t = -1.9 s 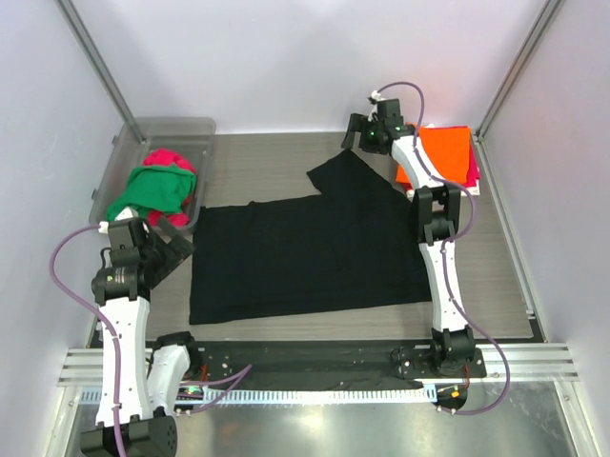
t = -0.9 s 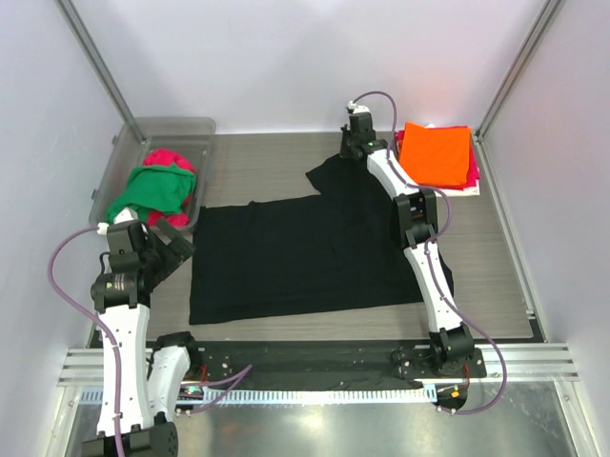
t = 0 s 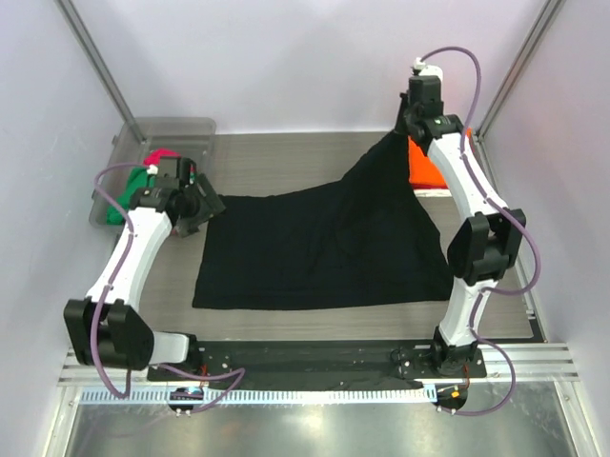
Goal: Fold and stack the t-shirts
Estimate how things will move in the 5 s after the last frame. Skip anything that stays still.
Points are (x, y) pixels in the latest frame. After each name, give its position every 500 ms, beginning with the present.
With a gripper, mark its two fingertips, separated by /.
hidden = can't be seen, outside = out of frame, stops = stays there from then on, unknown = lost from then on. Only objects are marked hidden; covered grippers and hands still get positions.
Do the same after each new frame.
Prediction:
black t-shirt: (328, 242) (325, 247) (325, 247) (325, 247) (325, 246) (324, 246) (324, 251) (324, 258) (324, 264) stops
robot's left gripper: (199, 228)/(223, 212) (217, 194)/(235, 184) (223, 201)/(238, 193) (223, 200)/(236, 192) (230, 195)/(235, 192) (232, 194)/(232, 194) (226, 206)/(226, 206) (216, 228)/(216, 228) (214, 244)/(214, 244) (199, 275)/(219, 258) (215, 259)/(239, 247)
robot's right gripper: (404, 123)/(404, 123) (418, 159)/(418, 159) (414, 159)/(414, 159) (410, 161)/(410, 161) (408, 162)/(408, 162) (403, 162)/(403, 162) (405, 177)/(405, 178) (418, 218)/(419, 218) (430, 252)/(430, 253) (428, 256)/(445, 281) (389, 241)/(409, 262)

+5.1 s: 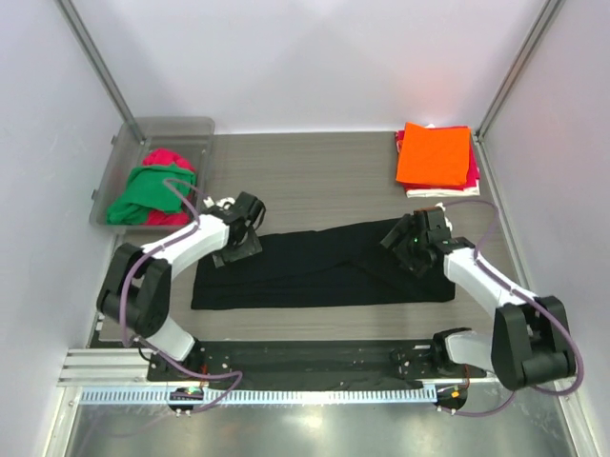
black t-shirt: (326, 267) (307, 261) (286, 248) (303, 233) (320, 231) (320, 231) (320, 231) (320, 231) (320, 233) (319, 235) (318, 222)
robot's left gripper: (225, 263)/(249, 254) (232, 283)/(254, 275) (246, 314)/(268, 300) (335, 303)/(353, 287) (349, 301)/(373, 288) (291, 274)/(320, 262) (256, 311)/(279, 302) (271, 322)/(291, 313) (286, 327)/(297, 322) (290, 332)/(290, 332) (287, 292)/(287, 292)
robot's right gripper: (380, 245)/(401, 265) (349, 226)/(370, 242) (302, 171)/(322, 183) (294, 148)/(309, 158) (303, 147)/(319, 157) (322, 120)/(344, 134) (355, 286)/(382, 296) (358, 321)/(371, 326) (358, 324)/(360, 325) (366, 328)/(367, 328) (366, 277)/(366, 278)

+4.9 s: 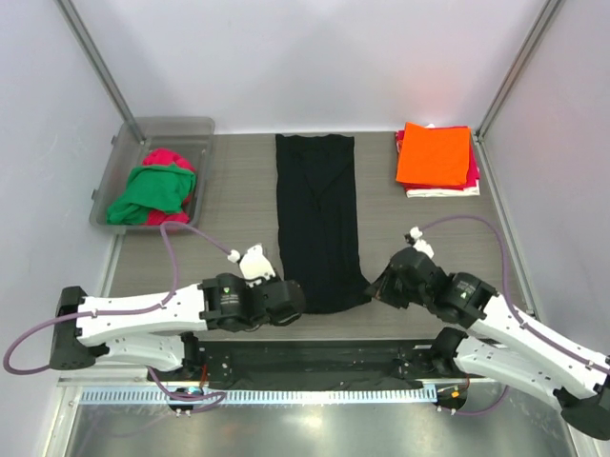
black t-shirt: (318, 226) (318, 206) (317, 199) (317, 199) (317, 199) (317, 199) (317, 199) (317, 199) (317, 201) (317, 205) (320, 229)
robot's left gripper: (292, 302)/(292, 302) (279, 241)/(279, 241) (282, 213)/(282, 213) (280, 213)/(282, 212) (261, 185)/(280, 175) (261, 253)/(281, 245) (266, 260)/(285, 252) (275, 261)/(288, 254) (280, 261)/(285, 258) (288, 269)/(288, 269) (289, 290)/(289, 290)
robot's right gripper: (367, 292)/(368, 292) (365, 228)/(366, 228) (359, 204)/(360, 204) (350, 203)/(355, 204) (344, 165)/(365, 174) (352, 254)/(371, 261) (348, 258)/(361, 263) (354, 260)/(355, 261) (354, 260)/(355, 261) (357, 264)/(357, 264) (368, 269)/(369, 270)

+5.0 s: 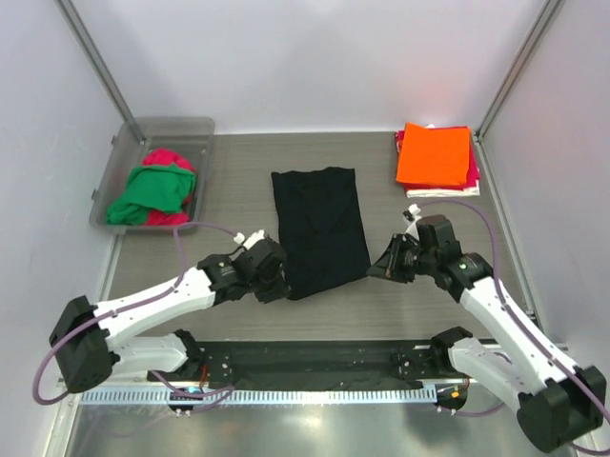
black t-shirt: (320, 230) (326, 236) (326, 230) (326, 227) (327, 214) (328, 209) (329, 211) (330, 217) (338, 236) stops
robot's left gripper: (289, 292)/(289, 292) (287, 274)/(287, 274) (280, 234)/(280, 234) (280, 204)/(280, 204) (280, 189)/(281, 189) (257, 184)/(277, 167) (289, 217)/(308, 206) (297, 241)/(312, 232) (262, 262)/(284, 256) (229, 249)/(256, 244) (202, 265)/(230, 260)
robot's right gripper: (369, 271)/(370, 272) (384, 267)/(385, 268) (375, 223)/(376, 223) (367, 189)/(368, 190) (360, 178)/(361, 179) (354, 160)/(379, 172) (339, 202)/(352, 209) (341, 232)/(350, 236) (347, 256)/(371, 266) (375, 226)/(400, 238) (372, 219)/(395, 231)

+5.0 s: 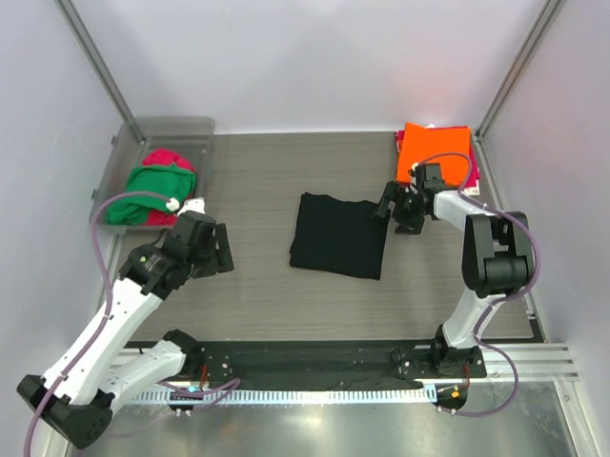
black t-shirt: (338, 236) (335, 238) (348, 228) (376, 198) (410, 157) (415, 146) (430, 136) (436, 139) (438, 144) stops
robot's left gripper: (202, 265)/(230, 260) (197, 263)/(225, 256) (191, 260)/(219, 253) (186, 260)/(214, 252) (186, 260)/(214, 252) (187, 259)/(215, 252) (187, 259)/(214, 252) (187, 259)/(215, 252) (189, 260)/(216, 253) (188, 260)/(215, 252) (182, 259)/(210, 251)
robot's right gripper: (372, 219)/(395, 231) (365, 217)/(372, 221) (368, 213)/(369, 214) (388, 170)/(389, 170) (412, 129)/(413, 129) (428, 113)/(429, 113) (438, 106)/(439, 106) (453, 105)/(454, 105) (463, 116)/(464, 116) (481, 103)/(509, 117) (497, 68)/(525, 91)

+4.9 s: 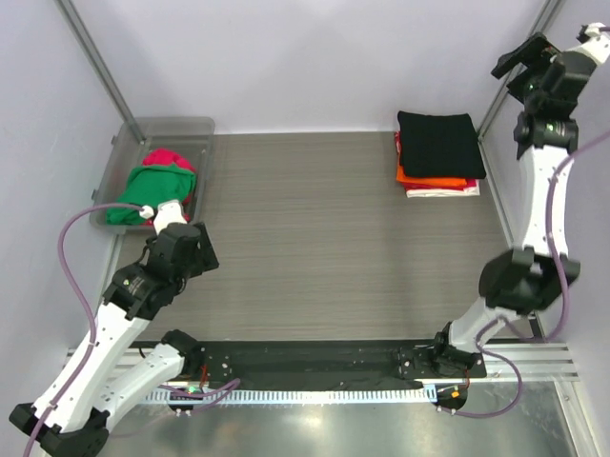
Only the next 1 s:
robot's right gripper: (503, 59)/(533, 81) (413, 166)/(433, 184) (389, 247)/(407, 263)

